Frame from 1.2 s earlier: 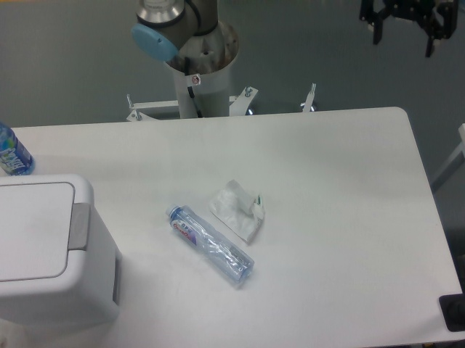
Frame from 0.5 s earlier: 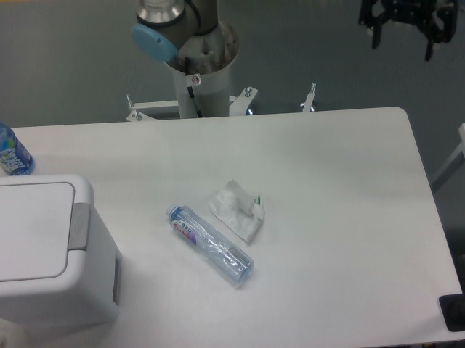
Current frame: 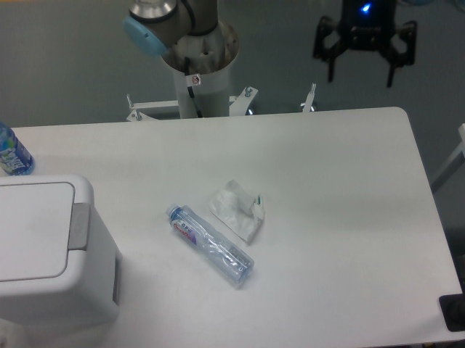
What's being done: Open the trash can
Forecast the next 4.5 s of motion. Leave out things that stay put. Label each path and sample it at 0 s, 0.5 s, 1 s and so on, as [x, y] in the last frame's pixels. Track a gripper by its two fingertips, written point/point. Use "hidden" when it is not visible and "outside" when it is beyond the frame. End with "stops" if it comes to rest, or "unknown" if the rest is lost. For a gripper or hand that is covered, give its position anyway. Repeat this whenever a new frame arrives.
gripper: [386, 85]/[333, 80] [324, 118]/[268, 125] [241, 165]/[182, 174] [190, 205]/[129, 210] [160, 207]/[99, 212] [151, 217]/[91, 221] [151, 223]/[92, 227] [150, 224]/[92, 229] stops

